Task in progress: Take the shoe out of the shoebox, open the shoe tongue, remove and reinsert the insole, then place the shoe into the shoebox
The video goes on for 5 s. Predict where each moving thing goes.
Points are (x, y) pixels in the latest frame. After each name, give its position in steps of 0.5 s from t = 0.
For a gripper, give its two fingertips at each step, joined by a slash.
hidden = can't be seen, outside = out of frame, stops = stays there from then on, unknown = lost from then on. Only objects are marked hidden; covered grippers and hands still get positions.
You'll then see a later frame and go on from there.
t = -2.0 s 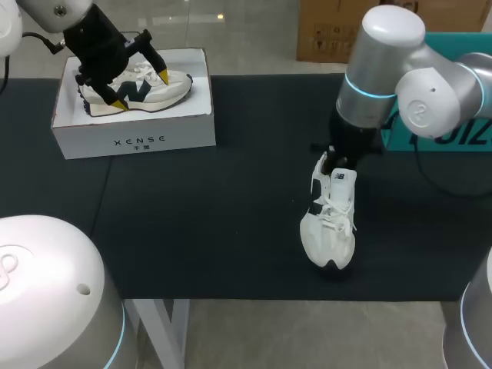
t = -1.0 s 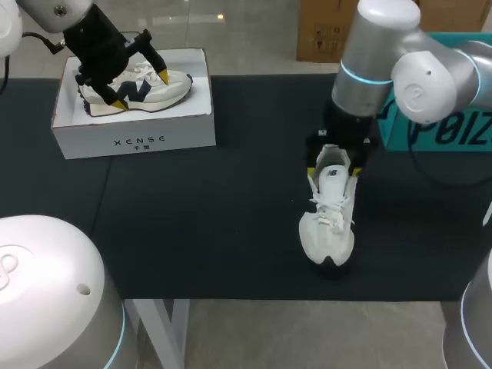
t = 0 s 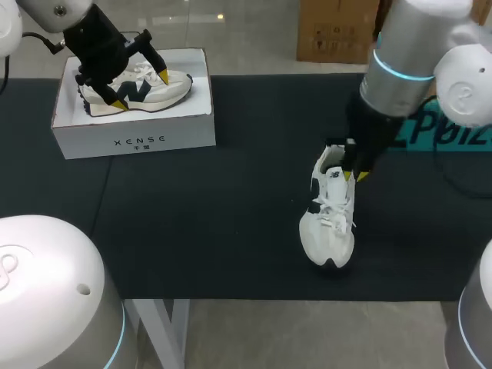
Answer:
white sneaker with black logo: (329, 205) (329, 205) (329, 205) (329, 205) (329, 205) (329, 205) (329, 205) (329, 205) (329, 205) (330, 205) (354, 177)
robot's right gripper: (345, 178)/(353, 179) (341, 191)/(341, 191) (337, 184)/(337, 184) (344, 170)/(353, 163) (338, 177)/(350, 147) (348, 173)/(353, 143) (337, 154)/(341, 127) (336, 158)/(340, 132) (337, 161)/(340, 138) (339, 159)/(340, 152) (344, 139)/(345, 136)

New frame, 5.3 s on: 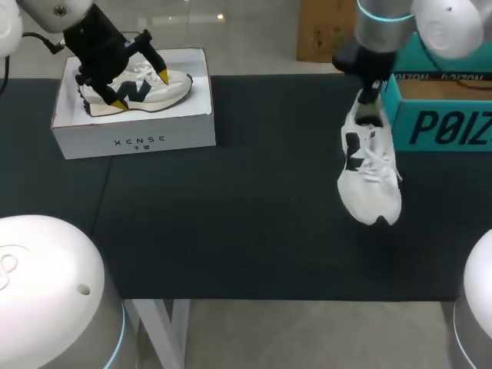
white sneaker with black logo: (369, 161) (385, 131) (402, 101) (419, 57) (430, 39) (443, 37) (451, 52) (459, 67) (464, 78) (465, 86) (466, 105)
robot's right gripper: (370, 103)/(372, 100) (406, 52)/(408, 48) (422, 45)/(424, 42) (467, 11)/(471, 8) (484, 9)/(488, 8) outside outside outside outside outside outside

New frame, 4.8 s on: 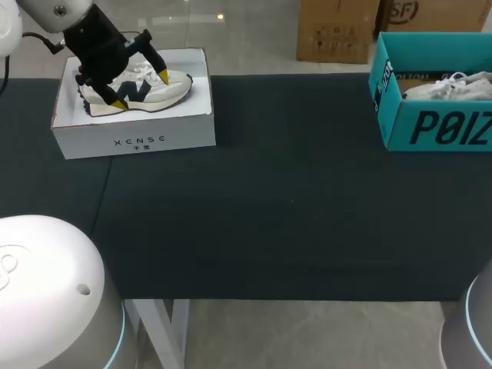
white sneaker with black logo: (467, 98) (466, 116) stops
robot's left gripper: (164, 84)/(129, 107) (164, 84)/(129, 107) (164, 84)/(129, 107) (164, 84)/(129, 107) (164, 84)/(129, 107) (153, 92)/(115, 111) (103, 99)/(65, 106) (76, 95)/(39, 101) (72, 87)/(36, 92) stops

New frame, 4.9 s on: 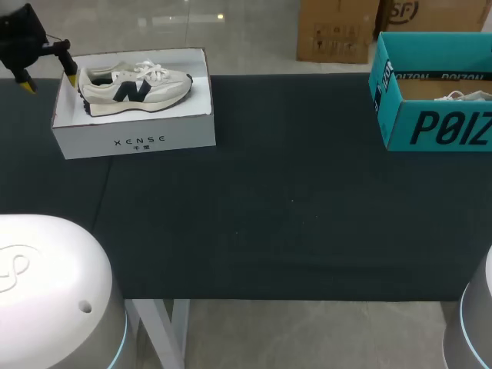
white sneaker with black logo: (133, 89) (133, 89) (133, 89) (133, 89) (133, 89) (133, 89) (130, 89) (133, 85) (151, 80) (183, 77) (215, 74)
robot's left gripper: (72, 85)/(36, 90) (61, 76)/(26, 80) (81, 67)/(47, 71) (95, 69)/(63, 73) (102, 75)/(70, 78) (102, 84)/(71, 87) (100, 84)/(69, 87) (94, 85)/(76, 87) (90, 76)/(87, 77) (101, 53)/(99, 53) (151, 47)/(148, 46)

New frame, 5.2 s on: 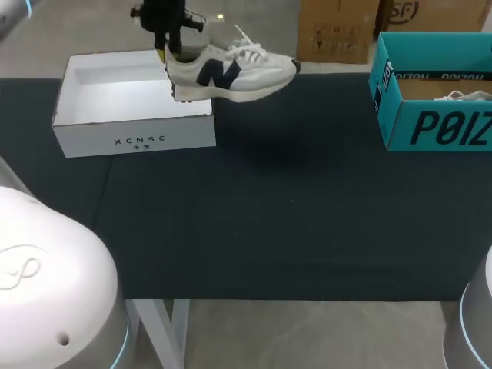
white sneaker with black logo: (228, 73) (239, 96) (251, 120) (287, 151) (320, 175) (328, 180) (329, 180) (331, 181) (332, 184) (332, 188) (332, 191)
robot's left gripper: (171, 63)/(167, 63) (192, 98)/(189, 97) (190, 101)/(186, 100) (222, 131)/(219, 130) (253, 159)/(250, 158) (265, 160)/(261, 160) (264, 161)/(261, 160) (263, 164)/(259, 163) (271, 166)/(268, 165) (272, 174)/(269, 173) (273, 178)/(268, 177)

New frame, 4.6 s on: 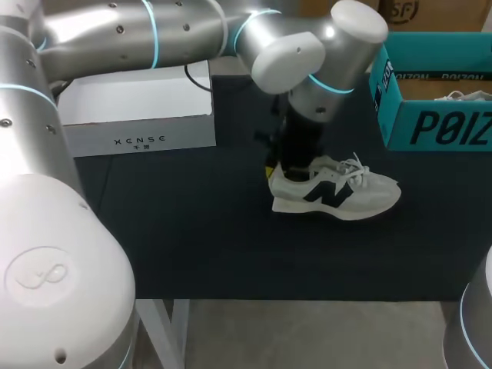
robot's left gripper: (272, 174)/(269, 174) (276, 178)/(266, 176) (292, 161)/(257, 156) (279, 184)/(241, 187) (267, 180)/(227, 183) (267, 175)/(227, 180) (230, 126)/(192, 143) (199, 139)/(166, 165) (208, 147)/(190, 182) (222, 156)/(216, 191) (230, 164)/(224, 196)

